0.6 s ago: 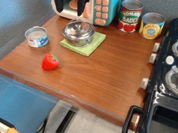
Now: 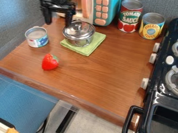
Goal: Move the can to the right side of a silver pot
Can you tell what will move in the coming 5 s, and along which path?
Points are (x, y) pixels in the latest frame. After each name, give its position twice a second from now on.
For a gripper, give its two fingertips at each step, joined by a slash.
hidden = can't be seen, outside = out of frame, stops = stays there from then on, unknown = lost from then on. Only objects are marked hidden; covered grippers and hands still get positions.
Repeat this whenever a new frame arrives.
small blue and white can: (37, 37) (37, 37) (37, 37) (37, 37) (37, 37) (36, 38) (35, 39) (44, 27) (60, 25) (86, 36) (112, 47)
black robot gripper: (48, 24)/(68, 27) (44, 27)/(61, 31) (40, 31)/(55, 34) (37, 34)/(50, 38) (36, 37)/(51, 41) (39, 38)/(46, 40) (41, 39)/(44, 40) (50, 26)/(53, 27) (66, 23)/(69, 24) (92, 35)/(95, 36) (117, 47)/(120, 49)

